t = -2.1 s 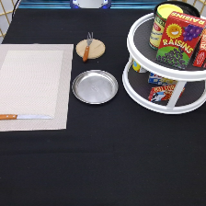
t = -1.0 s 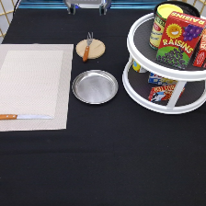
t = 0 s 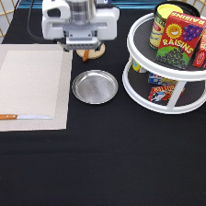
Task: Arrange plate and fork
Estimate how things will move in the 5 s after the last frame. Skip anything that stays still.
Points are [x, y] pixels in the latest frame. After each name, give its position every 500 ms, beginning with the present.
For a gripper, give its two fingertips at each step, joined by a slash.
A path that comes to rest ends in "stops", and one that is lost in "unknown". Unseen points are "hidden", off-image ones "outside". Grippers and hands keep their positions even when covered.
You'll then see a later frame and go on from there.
round metal plate: [95, 87] [95, 87] [95, 87] [95, 87] [95, 86] [90, 86] [76, 88] [59, 89] [43, 89] [31, 88] [24, 86]
gripper: [69, 52]/[94, 51] [73, 69]/[97, 68] [78, 80]/[100, 79] [80, 84]/[102, 84] [80, 86]/[101, 86] [77, 88]/[98, 88] [62, 88]/[84, 89] [47, 89]/[68, 91] [29, 87]/[50, 91] [17, 84]/[38, 90] [10, 81]/[30, 88]

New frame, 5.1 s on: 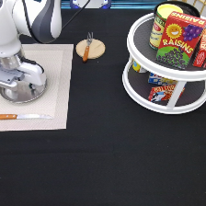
gripper: [10, 81]/[31, 88] [12, 78]/[34, 84] [20, 64]/[43, 69] [35, 53]/[58, 56] [51, 46]/[73, 48] [65, 42]/[86, 43] [71, 46]/[91, 47] [74, 48]/[93, 49] [77, 50]/[95, 50] [76, 49]/[95, 51] [83, 50]/[89, 51]

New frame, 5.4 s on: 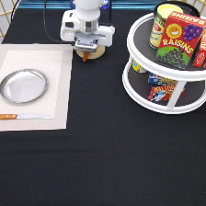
fork with wooden handle: [87, 47] [83, 41] [68, 42] [50, 48] [40, 50] [39, 50] [39, 52] [38, 52] [37, 52] stops
gripper: [85, 50]/[88, 51] [80, 44]/[83, 45] [63, 45]/[67, 46] [44, 50]/[47, 51] [34, 50]/[37, 51] [34, 50]/[36, 52] [36, 52]/[36, 54] [34, 52]/[35, 54] [30, 50]/[30, 52] [29, 50]/[29, 52] [33, 52]/[32, 53]

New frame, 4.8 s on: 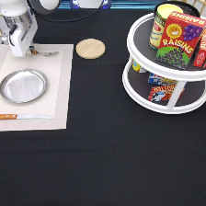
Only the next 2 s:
gripper: [31, 51]/[31, 53] [34, 52]/[33, 54] [34, 52]/[34, 54] [34, 41]/[32, 52] [31, 21]/[30, 35]

